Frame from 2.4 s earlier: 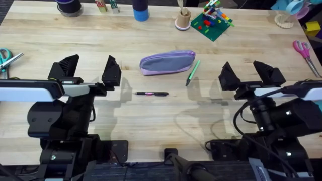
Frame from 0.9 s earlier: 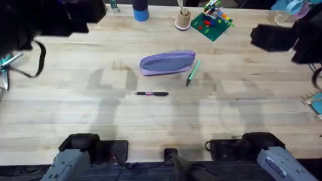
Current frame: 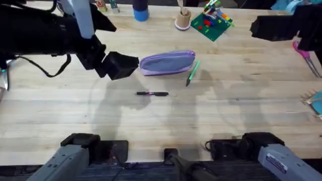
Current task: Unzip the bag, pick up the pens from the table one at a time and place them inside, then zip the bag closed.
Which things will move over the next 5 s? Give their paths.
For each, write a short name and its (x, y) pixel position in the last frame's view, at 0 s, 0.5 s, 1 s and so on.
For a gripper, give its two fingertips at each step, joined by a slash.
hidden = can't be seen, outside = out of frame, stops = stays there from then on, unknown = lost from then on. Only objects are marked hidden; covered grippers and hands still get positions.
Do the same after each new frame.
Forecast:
robot's left gripper: (117, 29)/(137, 56) (118, 15)/(136, 49) (134, 26)/(143, 56) (143, 38)/(148, 63) (145, 47)/(149, 67) (148, 47)/(152, 67) (149, 49)/(153, 67) (152, 57)/(152, 58) stops
robot's right gripper: (256, 26)/(290, 25) (256, 26)/(290, 25) (256, 26)/(290, 25) (256, 26)/(290, 25) (256, 26)/(290, 25) (256, 26)/(290, 25) (256, 26)/(290, 25) (256, 26)/(290, 25) (233, 34)/(260, 23) (226, 35)/(248, 6) (225, 37)/(244, 7)

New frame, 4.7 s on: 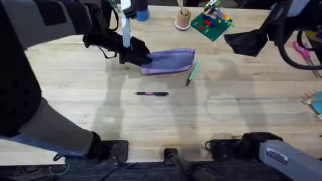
robot's right gripper: (226, 35)/(247, 5) (220, 48)/(233, 20) (208, 57)/(212, 31) (208, 57)/(212, 31) (208, 58)/(212, 32) (203, 59)/(206, 36) (192, 59)/(193, 42) (191, 59)/(192, 44) (191, 52)/(191, 52) (192, 48)/(192, 48) (199, 37)/(199, 37)

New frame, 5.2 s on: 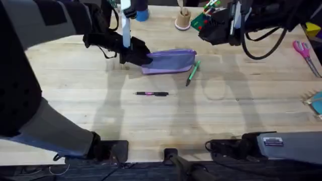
robot's right gripper: (200, 35)/(200, 35) (200, 33)/(200, 33) (201, 35)/(214, 19) (200, 27)/(214, 26) (201, 27)/(216, 29) (202, 40)/(218, 42) (201, 41)/(217, 43) (195, 48)/(211, 51) (185, 48)/(199, 52) (186, 50)/(196, 53) (190, 51)/(190, 51)

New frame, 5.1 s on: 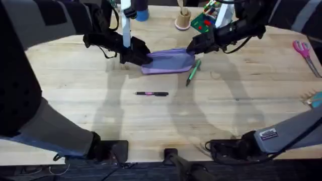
robot's right gripper: (190, 51)/(190, 51) (191, 43)/(191, 43) (192, 43)/(192, 43) (187, 48)/(187, 48) (184, 47)/(184, 47) (175, 45)/(175, 45) (162, 43)/(162, 43) (163, 42)/(163, 42) (163, 27)/(187, 19) (181, 38)/(205, 31) (179, 43)/(203, 39)

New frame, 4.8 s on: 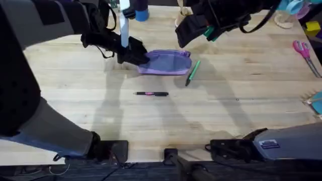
robot's right gripper: (183, 44)/(208, 37) (176, 47)/(201, 46) (177, 54)/(199, 54) (174, 51)/(195, 54) (177, 48)/(195, 56) (175, 49)/(192, 56) (175, 50)/(190, 55) (181, 52)/(185, 54) (183, 53)/(183, 53) (185, 49)/(185, 49) (177, 47)/(177, 47)

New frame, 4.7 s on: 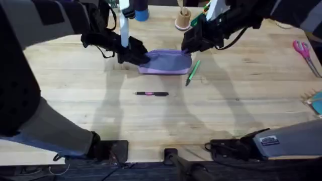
robot's right gripper: (185, 49)/(185, 49) (172, 46)/(172, 46) (168, 48)/(168, 48) (175, 47)/(176, 47) (179, 45)/(179, 45) (165, 48)/(165, 48) (154, 49)/(154, 49) (148, 50)/(148, 50) (137, 51)/(137, 51) (147, 62)/(147, 62) (164, 49)/(187, 36)

